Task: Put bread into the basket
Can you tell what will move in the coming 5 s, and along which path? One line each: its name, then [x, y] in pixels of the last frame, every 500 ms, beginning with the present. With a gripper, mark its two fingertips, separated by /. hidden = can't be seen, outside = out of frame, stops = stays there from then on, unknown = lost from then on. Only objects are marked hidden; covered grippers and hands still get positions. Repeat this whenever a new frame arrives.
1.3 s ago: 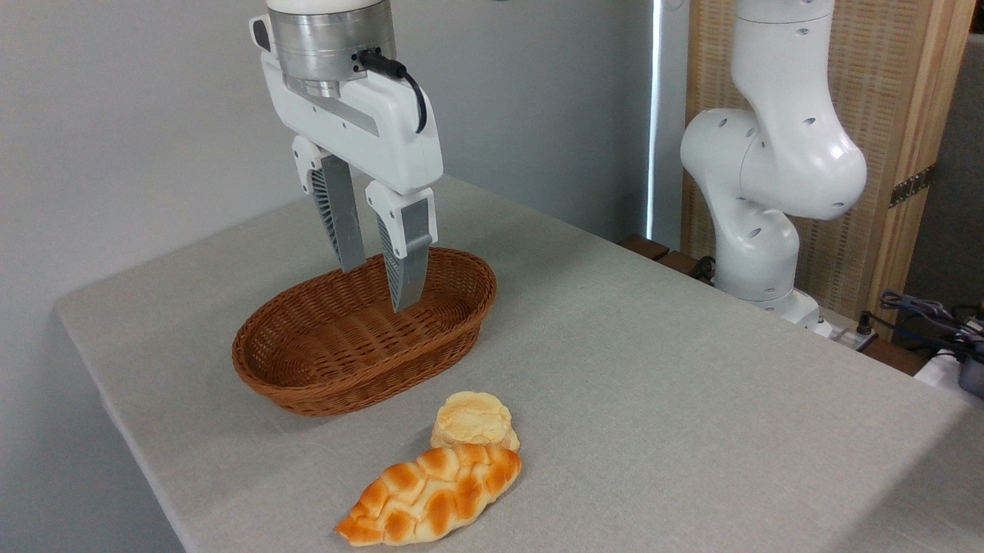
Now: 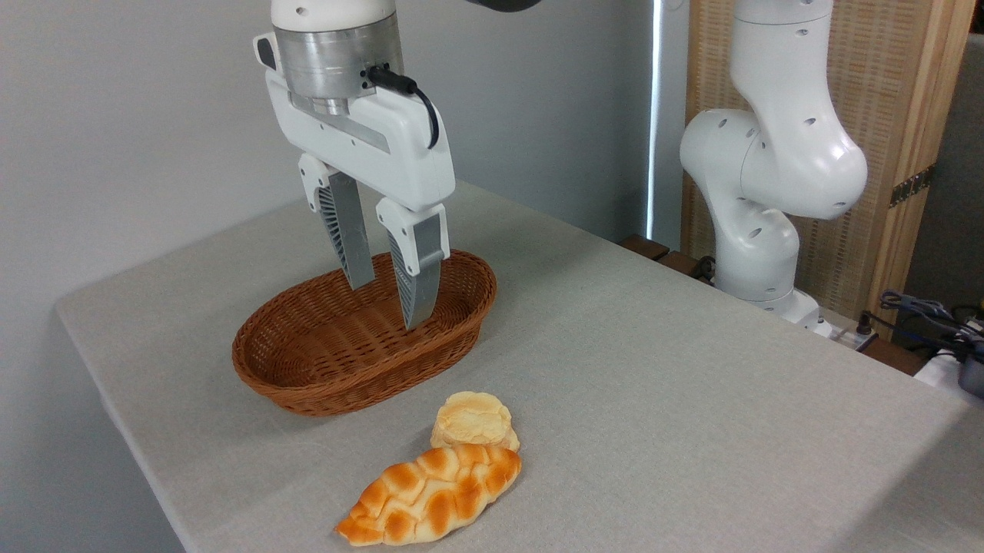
braided golden bread loaf: [432, 495] [432, 495] [432, 495] [432, 496] [431, 506] [422, 506] [374, 430] [325, 317] [321, 295] [327, 306] [343, 336]
white gripper with gray fingers: [363, 286]/[417, 326] [403, 380]/[466, 422] [427, 423]/[483, 471] [429, 459]/[482, 507] [431, 482]/[478, 523] [426, 482]/[462, 514] [379, 405]/[408, 429] [332, 296]/[354, 316] [326, 277]/[348, 297] [329, 287]/[353, 309] [312, 275]/[343, 309]

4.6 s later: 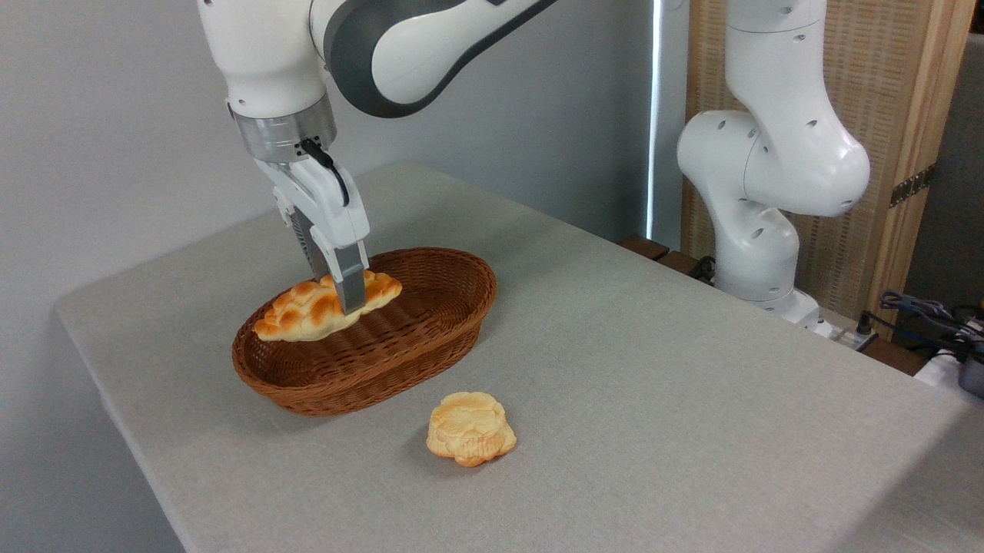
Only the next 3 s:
braided golden bread loaf: [327, 307] [347, 343] [355, 358] stops
white gripper with gray fingers: [329, 287]/[354, 310] [308, 272]/[340, 308] [314, 276]/[362, 316] [361, 254]/[414, 292] [379, 241]/[430, 279] [359, 258]/[409, 296] [358, 258]/[409, 296]

